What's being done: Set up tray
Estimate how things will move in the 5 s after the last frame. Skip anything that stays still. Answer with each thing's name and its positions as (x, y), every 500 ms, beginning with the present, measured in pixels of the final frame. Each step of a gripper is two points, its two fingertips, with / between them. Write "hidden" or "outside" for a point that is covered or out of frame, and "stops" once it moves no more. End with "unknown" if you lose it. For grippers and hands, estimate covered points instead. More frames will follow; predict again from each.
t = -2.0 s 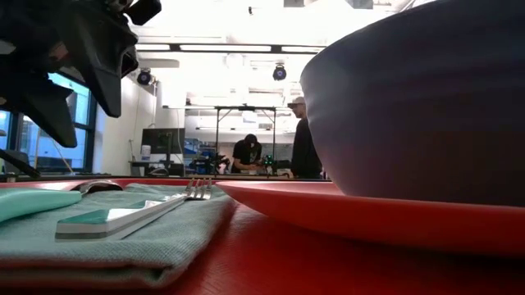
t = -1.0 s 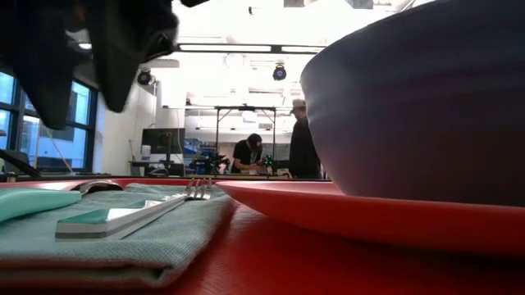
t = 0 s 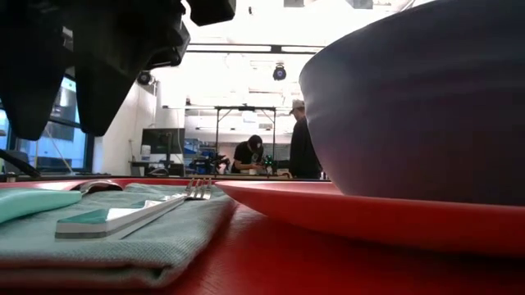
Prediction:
teal-handled spoon: (43, 199) (43, 199) (43, 199) (43, 199) (47, 200) (59, 201) (72, 194) (86, 159) (109, 121) (165, 87) (172, 59)
white-handled fork: (127, 215) (127, 215) (127, 215) (127, 215) (121, 216) (107, 218) stops
red plate: (394, 215) (394, 215) (394, 215) (394, 215) (394, 215) (396, 216) (406, 219) (409, 219) stops
purple bowl: (427, 107) (427, 107) (427, 107) (427, 107) (427, 107) (429, 108) (443, 109) (445, 107) stops
red tray: (267, 238) (267, 238) (267, 238) (267, 238) (267, 238) (268, 238) (276, 238) stops
robot's left gripper: (20, 141)/(89, 135) (19, 140)/(89, 133) (17, 172)/(87, 169) (5, 186)/(72, 190) (25, 190)/(72, 192) (19, 226)/(62, 233) (35, 219)/(46, 221) (60, 173)/(74, 174) (84, 124)/(93, 123) (232, 90)/(242, 85) (181, 74)/(188, 69)

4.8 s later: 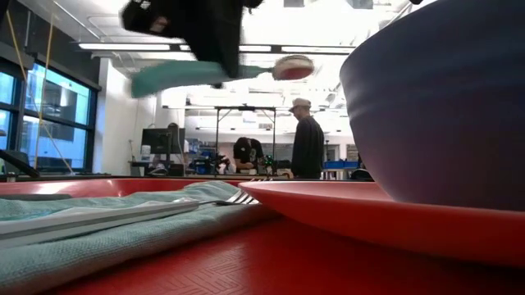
teal-handled spoon: (215, 74) (107, 37) (106, 112) (103, 175) (103, 202) (103, 202) (103, 202) (104, 203) (107, 202) (106, 199) (103, 199)
red plate: (410, 219) (410, 219) (410, 219) (410, 219) (410, 219) (410, 219) (410, 219) (411, 219) (415, 220) (420, 219) (423, 218)
purple bowl: (447, 107) (447, 107) (447, 107) (447, 107) (447, 107) (447, 107) (447, 107) (448, 107) (452, 108) (457, 107) (460, 106)
robot's left gripper: (226, 82)/(235, 77) (141, 54)/(148, 47) (108, 127)/(118, 122) (68, 162)/(88, 156) (87, 164)/(106, 158) (171, 175)/(179, 174) (172, 176)/(195, 171) (164, 204)/(191, 204) (168, 211)/(189, 213) (192, 194)/(196, 194) (187, 168)/(187, 168)
robot's right gripper: outside outside outside outside outside outside outside outside/(390, 0) stops

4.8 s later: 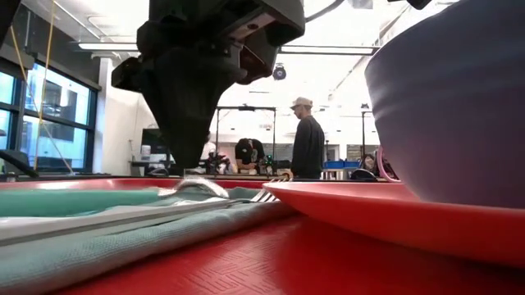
teal-handled spoon: (103, 199) (103, 199) (103, 200) (103, 200) (106, 193) (109, 187) (103, 188) (94, 195) stops
robot's left gripper: (183, 169)/(189, 169) (182, 169)/(192, 168) (190, 171)/(199, 171) (177, 170)/(195, 172) (172, 207)/(194, 213) (174, 207)/(181, 209) (166, 180)/(178, 184) (150, 176)/(159, 180) (150, 175)/(150, 175) (127, 155)/(131, 157) (108, 146)/(127, 159)

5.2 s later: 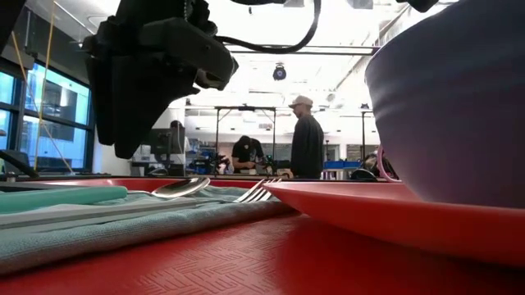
black-handled knife: (29, 188) (29, 188) (29, 188) (30, 188) (40, 180) (63, 158) (85, 136) (88, 143) (78, 168) (69, 190) (66, 196)
white-handled fork: (111, 211) (111, 211) (111, 211) (111, 212) (109, 212) (105, 209) (100, 205) stops
folded green napkin: (116, 224) (116, 224) (116, 224) (118, 225) (116, 224) (109, 220) (103, 216) stops
red plate: (423, 218) (423, 218) (423, 218) (423, 218) (418, 219) (404, 223) (391, 226) (386, 228) stops
purple bowl: (460, 106) (460, 106) (460, 106) (460, 106) (454, 106) (439, 107) (424, 108) (418, 108) stops
red tray: (287, 238) (287, 238) (287, 238) (287, 238) (283, 238) (273, 238) (263, 239) stops
robot's left gripper: (105, 145)/(122, 159) (95, 169)/(111, 184) (82, 185)/(97, 203) (73, 200)/(89, 218) (87, 206)/(92, 211) (87, 170)/(90, 174) (134, 142)/(141, 142) (87, 140)/(94, 138) (52, 178)/(59, 178) (42, 199)/(48, 200) (41, 202)/(58, 207)
robot's right gripper: outside/(397, 4) outside/(400, 8) outside/(400, 8) outside/(400, 8) outside/(401, 9) outside/(402, 10) outside/(402, 14) stops

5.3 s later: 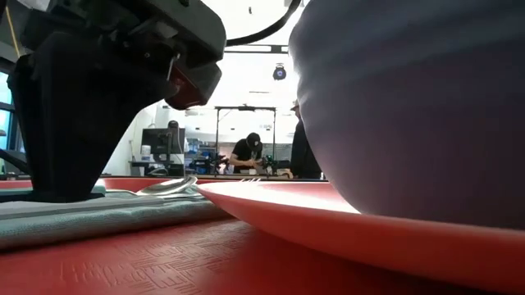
teal-handled spoon: (86, 192) (86, 192) (86, 192) (86, 192) (86, 192) (86, 192) (86, 191) (86, 191) (86, 189) (83, 182) (89, 178)
white-handled fork: (98, 204) (98, 204) (98, 204) (98, 204) (98, 204) (98, 204) (98, 204) (98, 204) (99, 204) (102, 203) (109, 201)
robot's left gripper: (45, 200)/(68, 206) (74, 160)/(96, 165) (179, 141)/(185, 141) (213, 134)/(214, 134) (209, 147)/(209, 147) (204, 170)/(205, 170) (212, 171)/(212, 171) (199, 178)/(199, 178) (193, 191)/(193, 192) (200, 201)/(200, 201) (200, 194)/(201, 194)

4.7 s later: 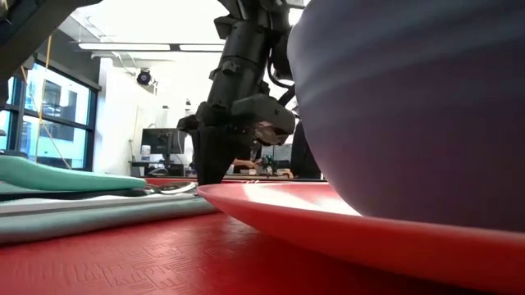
teal-handled spoon: (82, 179) (93, 178) (104, 178) (113, 178) (113, 178) (113, 178) (113, 178) (113, 178) (113, 178) (114, 179) (116, 183)
white-handled fork: (103, 202) (113, 201) (123, 199) (131, 197) stops
robot's left gripper: (206, 198)/(206, 198) (204, 189)/(205, 189) (268, 106)/(271, 106) (229, 1)/outside outside outside outside outside outside stops
robot's right gripper: outside/(404, 16) outside/(408, 19) outside/(402, 18) outside outside outside (148, 17)/(148, 18) (167, 93)/(167, 93) (128, 123)/(128, 123) (110, 156)/(110, 156) (106, 174)/(106, 174)

